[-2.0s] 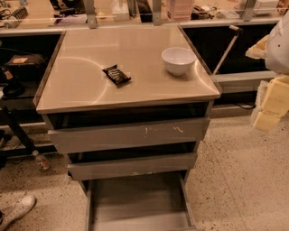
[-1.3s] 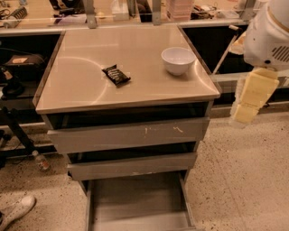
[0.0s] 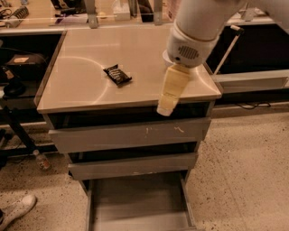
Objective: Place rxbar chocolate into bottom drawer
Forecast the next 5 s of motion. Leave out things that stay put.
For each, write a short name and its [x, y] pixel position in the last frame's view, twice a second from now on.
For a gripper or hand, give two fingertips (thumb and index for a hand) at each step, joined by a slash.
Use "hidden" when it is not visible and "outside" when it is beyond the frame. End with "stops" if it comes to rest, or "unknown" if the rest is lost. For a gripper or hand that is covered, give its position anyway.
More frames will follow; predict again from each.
robot gripper with yellow fingers: [163, 113]/[174, 48] [150, 109]/[162, 47] [136, 106]/[150, 47] [115, 92]/[135, 42] [100, 78]/[124, 37] [101, 78]/[126, 42] [102, 76]/[130, 45] [99, 78]/[129, 51] [97, 79]/[129, 56] [100, 83]/[131, 63] [103, 87]/[134, 69]
human hand: outside outside outside outside outside outside [0, 158]/[4, 162] [2, 162]/[9, 168] [4, 167]/[14, 174] [3, 174]/[13, 181] [0, 180]/[5, 189]

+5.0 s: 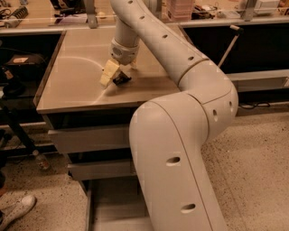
black rxbar chocolate bar: [117, 75] [117, 75] [118, 75] [116, 76] [116, 76] [122, 74] [127, 76] [130, 92] [135, 96] [143, 106] [148, 117]
robot gripper with yellow fingers: [103, 87]/[134, 69] [108, 87]/[132, 70] [115, 83]/[128, 73] [115, 83]/[124, 74] [115, 83]/[124, 74] [120, 81]/[129, 73] [125, 84]/[134, 75] [128, 101]/[137, 91] [133, 105]/[141, 94] [141, 115]/[150, 105] [146, 126]/[154, 115]

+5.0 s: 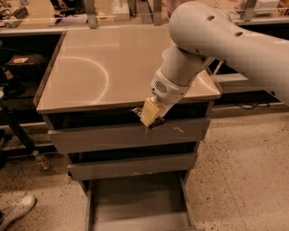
black rxbar chocolate bar: [148, 117] [153, 139] [158, 163] [157, 172] [157, 181] [156, 189] [154, 196] [151, 204] [149, 208] [145, 212] [141, 215]
robot gripper with yellow fingers: [146, 126]/[154, 115] [149, 147]/[159, 137] [154, 170]/[163, 162] [152, 178]/[162, 172] [151, 186]/[161, 181] [150, 194]/[160, 190] [149, 199]/[158, 198] [146, 207]/[155, 206] [144, 210]/[153, 211] [140, 213]/[149, 214] [136, 216]/[144, 218]

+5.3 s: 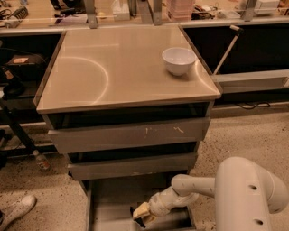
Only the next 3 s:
black rxbar chocolate bar: [138, 217] [133, 217] [128, 216] [124, 217] [123, 217] [122, 217] [121, 222]
robot gripper with yellow fingers: [133, 218]/[141, 220] [129, 217]/[137, 220] [124, 217]/[132, 219] [120, 217]/[128, 220] [119, 217]/[126, 220] [118, 216]/[126, 221] [116, 216]/[127, 224]

